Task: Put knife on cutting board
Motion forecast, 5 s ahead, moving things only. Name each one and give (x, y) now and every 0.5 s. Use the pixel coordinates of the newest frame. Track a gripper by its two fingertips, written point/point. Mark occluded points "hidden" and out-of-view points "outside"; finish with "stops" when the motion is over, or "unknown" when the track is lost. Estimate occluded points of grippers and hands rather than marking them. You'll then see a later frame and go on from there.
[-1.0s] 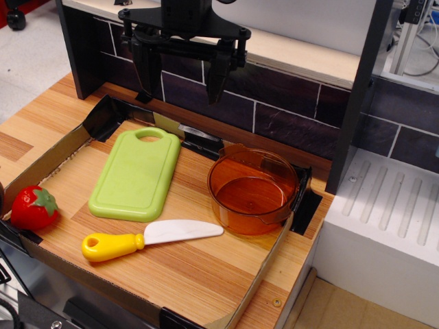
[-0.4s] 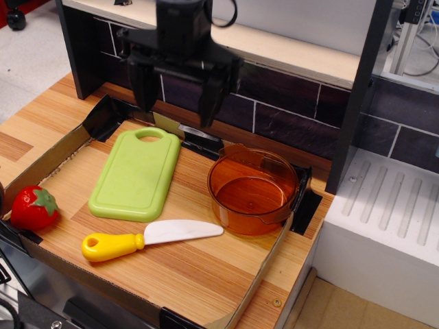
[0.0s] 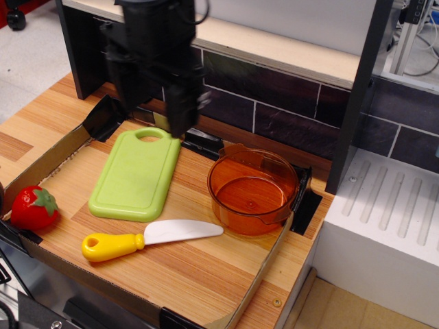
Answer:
toy knife with yellow handle: (150, 239) (150, 239) (150, 239) (150, 239) (150, 239) (140, 236) (132, 238) (116, 195) (121, 143) (123, 157) (121, 164)
black robot gripper: (130, 114)/(178, 136) (101, 145)/(134, 179) (88, 186)/(117, 224) (96, 212)/(123, 254) (98, 233)/(123, 278) (106, 248)/(120, 270) (93, 253)/(105, 274) (81, 214)/(98, 230) (97, 167)/(126, 171) (101, 180)/(131, 183) (99, 185)/(136, 186)

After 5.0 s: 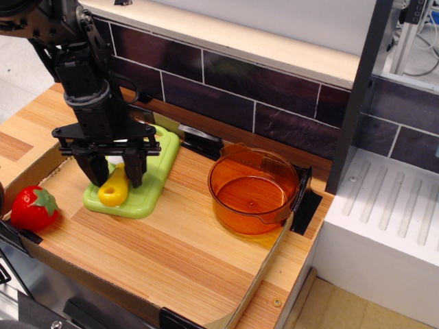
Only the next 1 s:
black robot gripper: (99, 185)/(136, 186) (88, 172)/(141, 175) (81, 152)/(136, 159)

